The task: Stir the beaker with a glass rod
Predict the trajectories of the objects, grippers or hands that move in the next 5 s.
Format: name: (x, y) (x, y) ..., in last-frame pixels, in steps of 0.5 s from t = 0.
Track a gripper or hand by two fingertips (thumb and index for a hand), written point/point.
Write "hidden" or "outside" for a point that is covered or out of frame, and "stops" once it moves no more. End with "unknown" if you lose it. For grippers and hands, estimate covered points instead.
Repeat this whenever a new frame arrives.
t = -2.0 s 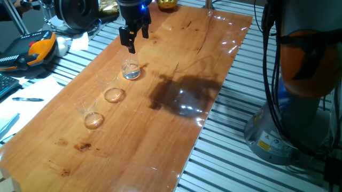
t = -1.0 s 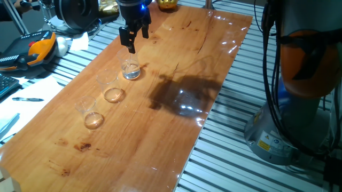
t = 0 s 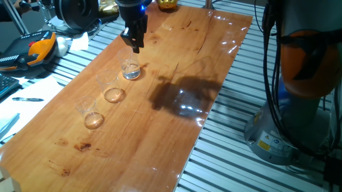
gripper: (136, 51)/(140, 47) (137, 50)/(137, 50) (137, 45)/(137, 45) (135, 42)/(135, 42) (133, 37)/(133, 37) (132, 37)/(132, 37) (133, 34)/(133, 34) (134, 33)/(134, 33) stops

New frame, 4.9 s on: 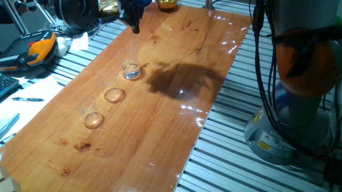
human hand: (24, 5)/(28, 7) (26, 4)/(30, 6) (27, 3)/(31, 5) (28, 2)/(33, 2) (29, 1)/(35, 2) (30, 2)/(37, 4) stops
gripper: (136, 32)/(136, 32) (138, 27)/(138, 27) (140, 27)/(140, 27) (138, 23)/(138, 23) (139, 24)/(139, 24) (141, 29)/(141, 29) (141, 31)/(141, 31) (141, 31)/(141, 31) (140, 33)/(143, 31) (138, 33)/(143, 31) (136, 34)/(141, 31)

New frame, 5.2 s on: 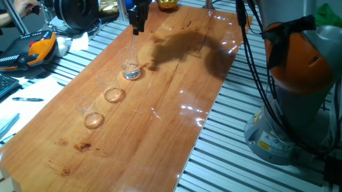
gripper: (135, 34)/(140, 32) (134, 36)/(139, 33) (133, 37)/(138, 34) (134, 37)/(137, 36) (133, 37)/(136, 36) (132, 37)/(135, 36) stops

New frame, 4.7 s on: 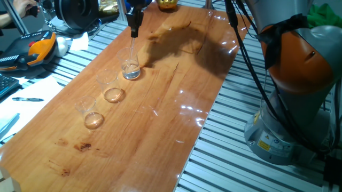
human hand: (29, 6)/(36, 6) (28, 5)/(35, 5) (26, 6)/(33, 6) (24, 6)/(31, 6) stops
gripper: (133, 37)/(134, 37) (132, 35)/(133, 35) (128, 32)/(129, 31) (126, 31)/(128, 31) (126, 36)/(127, 35) stops

